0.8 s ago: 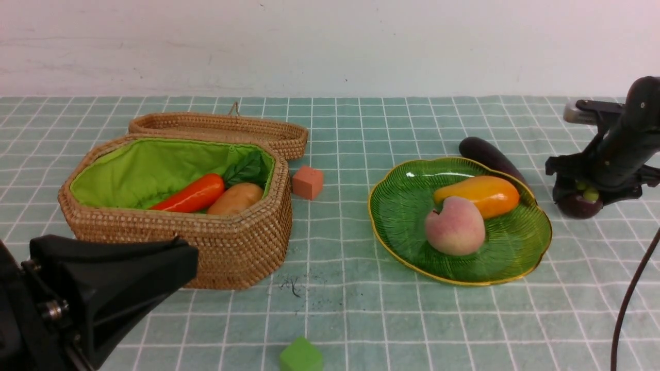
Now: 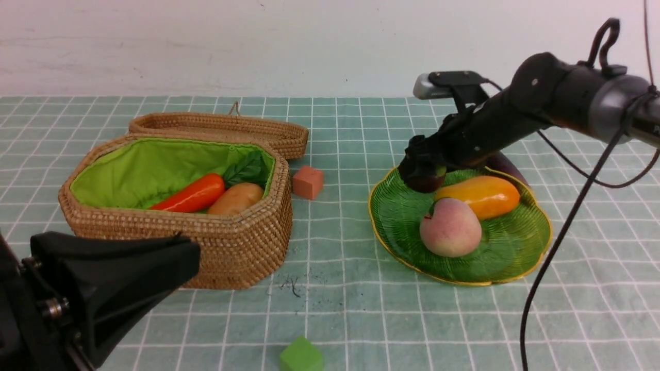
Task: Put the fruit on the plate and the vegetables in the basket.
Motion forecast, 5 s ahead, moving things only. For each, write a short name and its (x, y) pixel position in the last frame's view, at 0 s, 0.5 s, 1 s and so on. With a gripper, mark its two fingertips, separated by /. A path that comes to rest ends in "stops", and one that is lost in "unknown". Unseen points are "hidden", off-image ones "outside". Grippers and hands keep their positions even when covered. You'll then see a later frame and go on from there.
dark purple mangosteen: (423, 173) (413, 193) stops
purple eggplant: (494, 163) (494, 163) (494, 163) (499, 164) (510, 168) (442, 155) (284, 120) (190, 137) (156, 188) (128, 199) (128, 199)
robot's left gripper: (190, 254)/(192, 255) (199, 245)/(200, 247) (188, 224)/(189, 225) (187, 223)/(189, 224) (187, 223)/(188, 224) (164, 236)/(166, 237) outside outside outside (68, 207)/(68, 207) (81, 305)/(81, 305)
robot's right gripper: (404, 173)/(436, 168) (444, 135)/(478, 131) (485, 137)/(517, 136) (478, 148)/(510, 147) (484, 161)/(509, 160) (498, 130)/(524, 128) (276, 69)/(299, 58) (138, 126)/(161, 100) (171, 156)/(202, 120) (329, 50)/(330, 50) (548, 210)/(548, 209)

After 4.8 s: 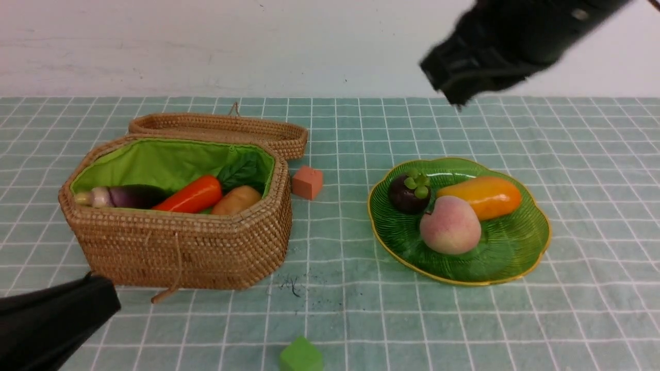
robot's left gripper: (109, 290)/(109, 290) (74, 304)/(74, 304) (66, 305)/(66, 305) (60, 307)/(60, 307) (56, 308)/(58, 309) (56, 308)/(58, 309) (46, 314)/(50, 316) outside outside stops
robot's right gripper: (454, 98)/(454, 98) (632, 286)/(633, 286) outside outside outside outside stops

